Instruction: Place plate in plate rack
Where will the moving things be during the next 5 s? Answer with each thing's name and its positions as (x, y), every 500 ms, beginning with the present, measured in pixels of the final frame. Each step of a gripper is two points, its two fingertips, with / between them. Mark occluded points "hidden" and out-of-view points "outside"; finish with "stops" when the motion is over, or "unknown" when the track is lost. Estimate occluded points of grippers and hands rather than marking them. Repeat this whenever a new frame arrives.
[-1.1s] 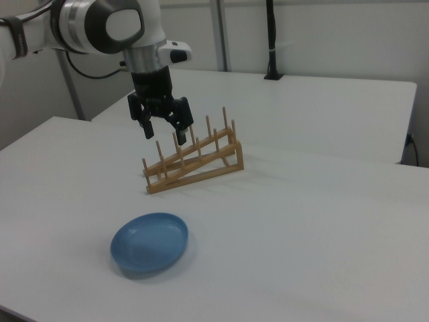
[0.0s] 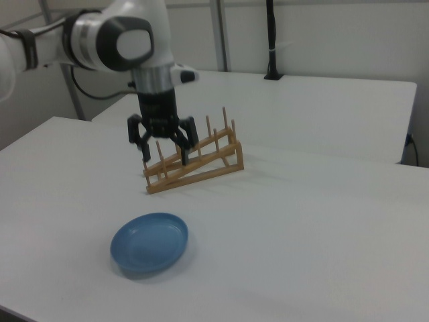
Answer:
blue plate: (149, 243) (149, 243) (149, 243) (149, 243) (160, 228) (171, 189) (183, 150) (193, 116) (199, 108) (205, 100) (209, 97)
gripper: (185, 164)/(150, 162) (202, 214)/(168, 213) (202, 237)/(182, 236) (194, 241)/(181, 240) (195, 222)/(193, 222) (197, 195)/(195, 195) (203, 131)/(202, 131) (213, 105)/(212, 105) (211, 95)/(210, 96) (216, 88)/(215, 88) (219, 91)/(218, 91)

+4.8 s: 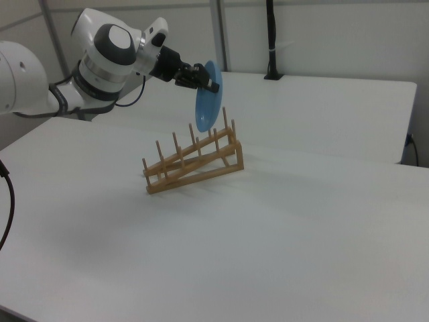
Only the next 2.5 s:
blue plate: (208, 96) (209, 99) (209, 103) (206, 117) (204, 125) (204, 125)
gripper: (218, 88)/(217, 89) (217, 91)/(216, 91) (219, 93)/(218, 94) (210, 98)/(209, 98) (215, 96)/(204, 101) (203, 87)/(187, 85)

